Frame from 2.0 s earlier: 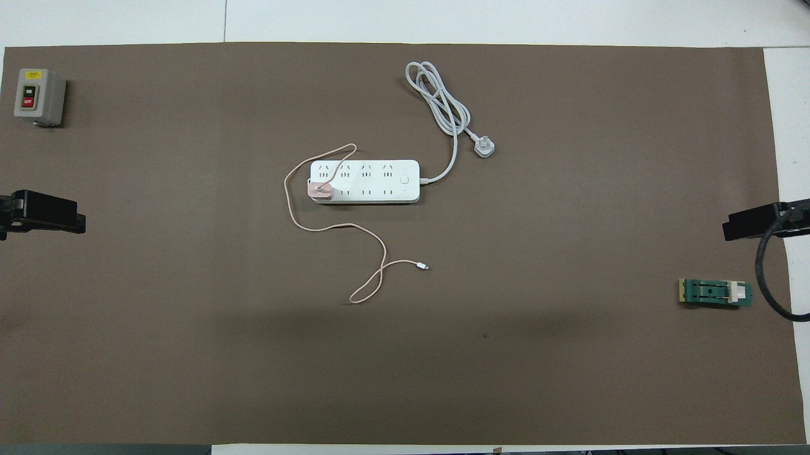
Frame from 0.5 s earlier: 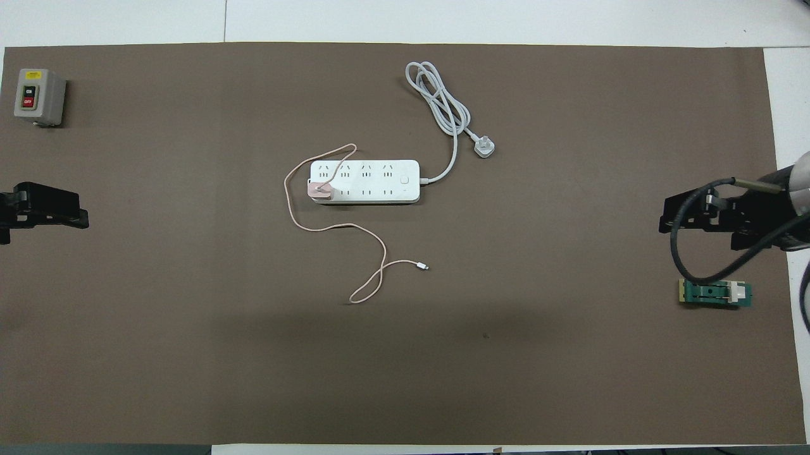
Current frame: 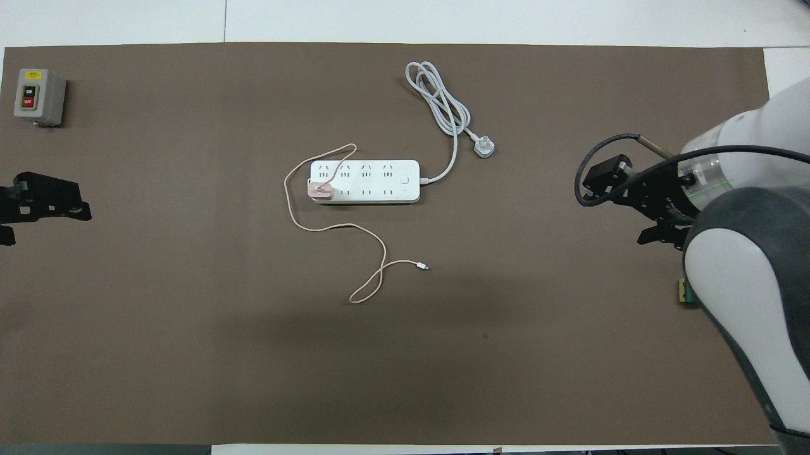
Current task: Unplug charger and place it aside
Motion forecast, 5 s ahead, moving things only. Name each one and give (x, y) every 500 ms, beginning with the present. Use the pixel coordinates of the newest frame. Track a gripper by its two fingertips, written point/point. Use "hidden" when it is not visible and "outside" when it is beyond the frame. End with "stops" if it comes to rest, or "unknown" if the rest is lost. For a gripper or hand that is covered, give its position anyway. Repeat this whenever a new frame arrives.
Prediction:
robot's left gripper: (79, 217)/(6, 235) (79, 217)/(6, 235) (82, 215)/(10, 234) (101, 199)/(37, 232) (111, 173)/(66, 229) (171, 157)/(165, 219) (243, 159)/(240, 213) (275, 167)/(276, 217) (286, 169)/(287, 217) (306, 161)/(307, 207) (314, 165)/(315, 210)
robot's right gripper: (643, 235)/(590, 201) (543, 224)/(512, 178) (503, 217)/(482, 168) (499, 215)/(479, 166) (498, 215)/(479, 166) (496, 215)/(478, 166) (456, 210)/(450, 162) (436, 200)/(435, 154) (423, 193)/(424, 149) (412, 205)/(409, 162) (408, 203)/(405, 160)

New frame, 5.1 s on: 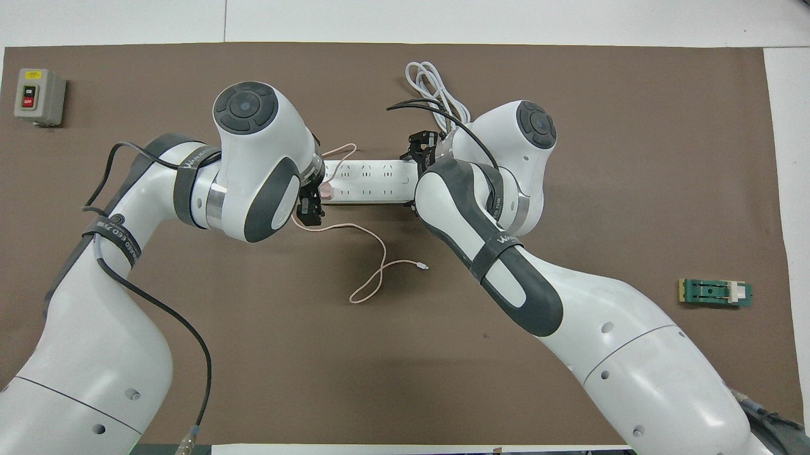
robot's left gripper: (318, 167)/(319, 211) (321, 168)/(322, 212) (321, 169)/(322, 213) (324, 172)/(325, 215) (323, 175)/(324, 216) (321, 175)/(322, 215) (320, 169)/(321, 209) (319, 175)/(321, 206) (321, 184)/(322, 199) stops

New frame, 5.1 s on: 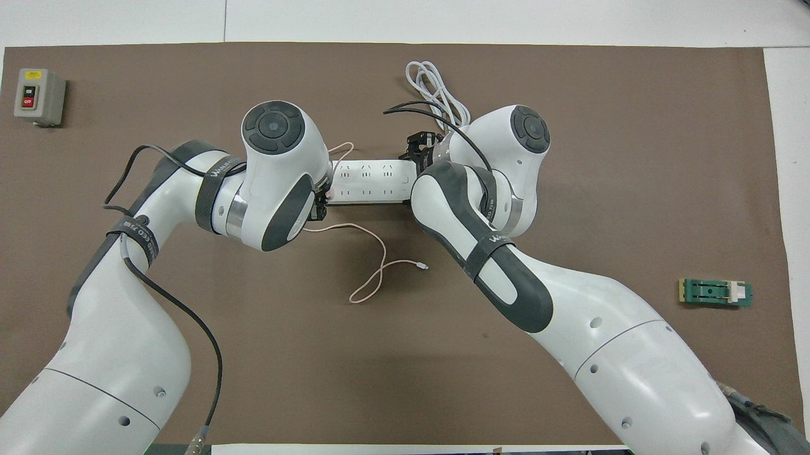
pink charger with cable: (321, 191) hidden hidden hidden (247, 179) (182, 186) (150, 212) (155, 256) (160, 294) (155, 309) (152, 307)
robot's left gripper: (321, 184)/(322, 199) (321, 184)/(321, 199) (307, 190)/(305, 206) (297, 187)/(287, 201) (255, 174)/(240, 184) (192, 179)/(175, 184) (157, 204)/(142, 208) (167, 253)/(156, 254) (166, 298)/(158, 296) (164, 309)/(155, 306) (157, 303)/(135, 297)
robot's right gripper: (407, 200)/(403, 160) (407, 200)/(403, 160) (407, 199)/(403, 160) (406, 201)/(402, 159) (404, 198)/(399, 155) (417, 183)/(411, 135) (464, 166)/(455, 112) (535, 159)/(511, 106) (603, 154)/(561, 116) (684, 156)/(626, 142) (774, 174)/(707, 176)

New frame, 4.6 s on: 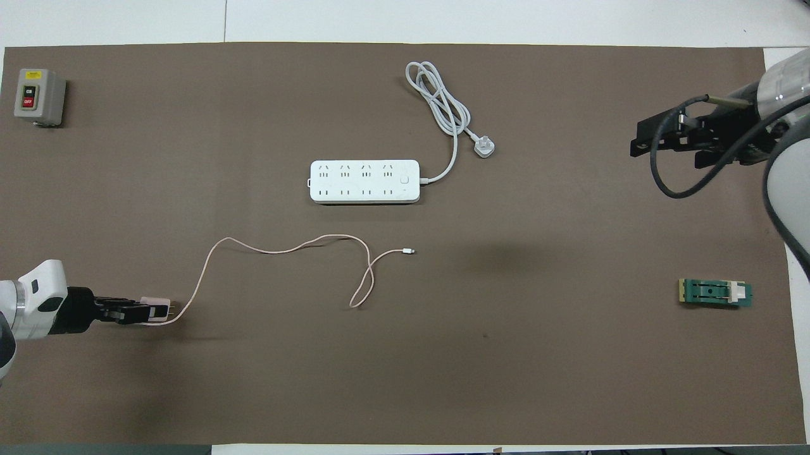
robot's left gripper: (162, 308)/(154, 306) (156, 303)/(130, 295) (141, 288)/(113, 280) (99, 258)/(62, 257) (101, 218)/(51, 232) (57, 224)/outside (46, 218)/outside (45, 210)/outside (73, 202)/(2, 217) (85, 203)/(15, 215) (88, 209)/(18, 220)
robot's right gripper: (696, 159)/(636, 149) (788, 182)/(719, 185) outside/(745, 227) stops

